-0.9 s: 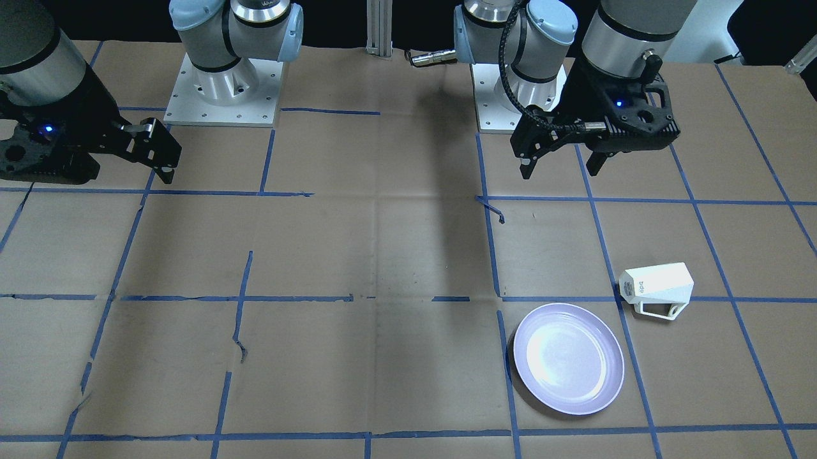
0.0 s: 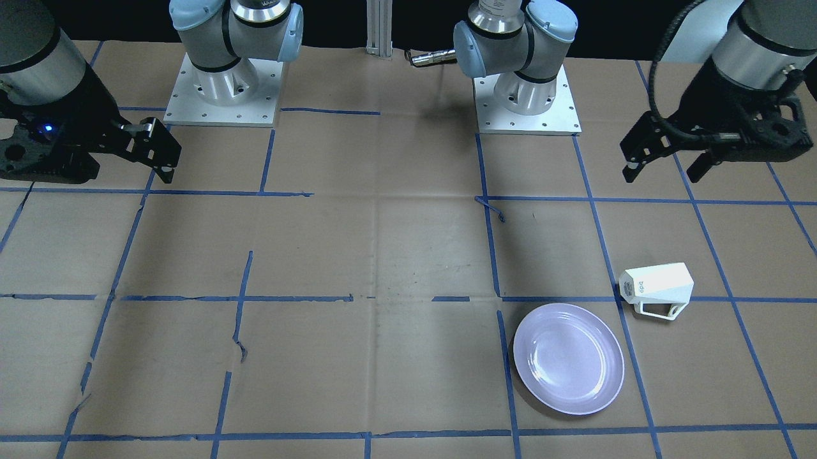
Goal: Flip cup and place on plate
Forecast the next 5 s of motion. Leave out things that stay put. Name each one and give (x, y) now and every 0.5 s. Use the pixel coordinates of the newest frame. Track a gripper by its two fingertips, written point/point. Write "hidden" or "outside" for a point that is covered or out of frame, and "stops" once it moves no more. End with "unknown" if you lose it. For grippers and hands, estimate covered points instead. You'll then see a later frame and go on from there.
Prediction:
white faceted cup with handle: (656, 287) (656, 287) (656, 287) (656, 287) (656, 287) (656, 287) (654, 288) (656, 290) (662, 296) (642, 312) (607, 332)
robot's left gripper: (692, 178)/(635, 177) (751, 181)/(702, 174) (774, 200)/(739, 187) (751, 235)/(730, 219) (716, 263)/(704, 247) (688, 282)/(679, 263) (669, 285)/(664, 273) (682, 279)/(681, 278) (683, 278)/(682, 277) (631, 301)/(629, 300) (578, 322)/(575, 321)

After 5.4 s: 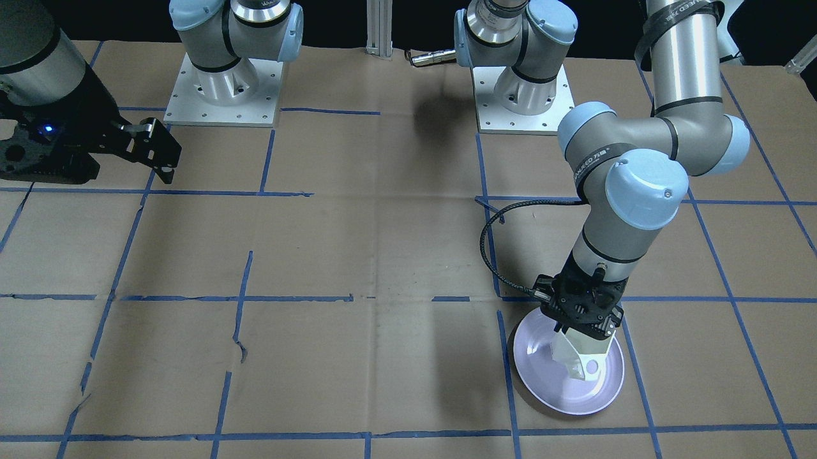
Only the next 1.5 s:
robot's left gripper: (562, 328)/(560, 327) (555, 326)/(553, 325) (568, 333)/(541, 320) (595, 316)/(541, 295)

